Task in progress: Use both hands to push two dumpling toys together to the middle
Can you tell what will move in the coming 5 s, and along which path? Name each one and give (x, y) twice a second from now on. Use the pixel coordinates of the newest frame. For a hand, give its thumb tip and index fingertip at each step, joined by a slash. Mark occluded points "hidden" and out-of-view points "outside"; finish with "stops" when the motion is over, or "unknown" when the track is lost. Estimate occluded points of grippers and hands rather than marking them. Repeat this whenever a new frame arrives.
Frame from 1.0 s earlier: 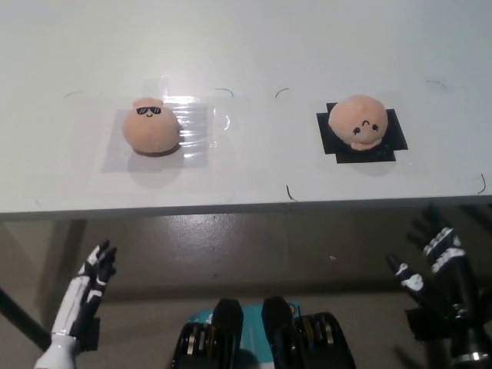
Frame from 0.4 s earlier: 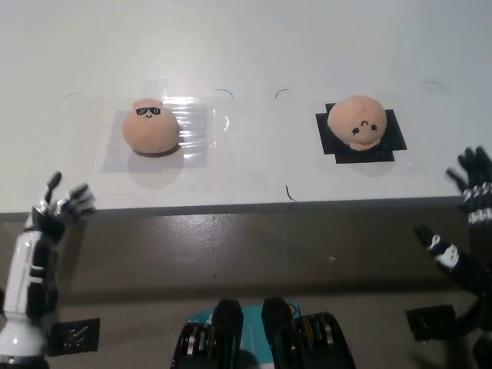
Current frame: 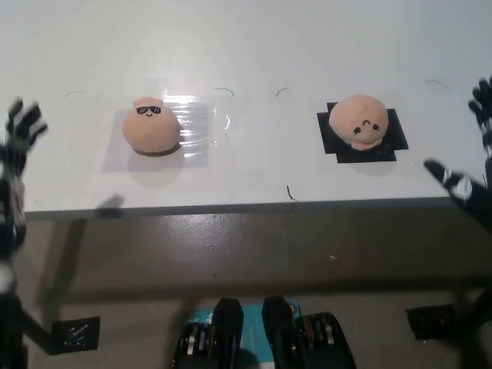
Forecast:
dumpling plush toy with sunglasses: (151, 127) (150, 125) (148, 124) (148, 124) (148, 124) (149, 124) (161, 125) (167, 127) (172, 129) (200, 131) (236, 168)
dumpling plush toy with small eyes and smile: (358, 122) (361, 120) (361, 118) (361, 118) (361, 118) (350, 121) (347, 121) (345, 122) (338, 124) (307, 131) (298, 162)
left robot hand: (19, 101)/(35, 106) (8, 42)/(28, 12) (44, 0)/(59, 0) (66, 33)/(80, 37) (80, 50)/(94, 54) (105, 54)/(119, 57) (127, 55)/(143, 58) (130, 69)/(146, 71) (132, 98)/(146, 97) (169, 97)/(178, 100) (219, 94)/(227, 96)
right robot hand: (427, 163)/(490, 77) (421, 75)/(471, 18) (434, 25)/(473, 0) (427, 43)/(451, 33) (415, 79)/(425, 52) (389, 99)/(394, 66) (382, 106)/(386, 72) (378, 118)/(382, 83) (371, 125)/(376, 88) (338, 131)/(343, 92) (321, 131)/(323, 92)

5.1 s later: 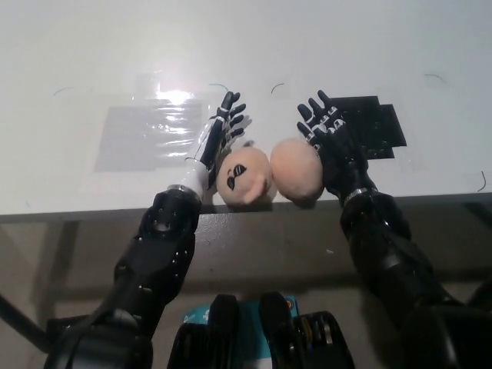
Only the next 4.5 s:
dumpling plush toy with small eyes and smile: (297, 169) (294, 166) (290, 159) stops
left robot hand: (230, 93)/(238, 95) (226, 93)/(233, 95) (219, 73)/(225, 76) (192, 66)/(202, 63) (151, 74)/(166, 62) (102, 143)/(122, 117) (71, 236)/(93, 205) (65, 290)/(88, 262) (70, 292)/(91, 268) (70, 299)/(90, 276)
right robot hand: (317, 131)/(320, 92) (317, 130)/(319, 91) (312, 122)/(317, 84) (350, 99)/(367, 57) (417, 68)/(452, 20) (440, 144)/(488, 75) (414, 237)/(457, 165) (386, 291)/(420, 229) (387, 303)/(418, 252) (390, 309)/(420, 262)

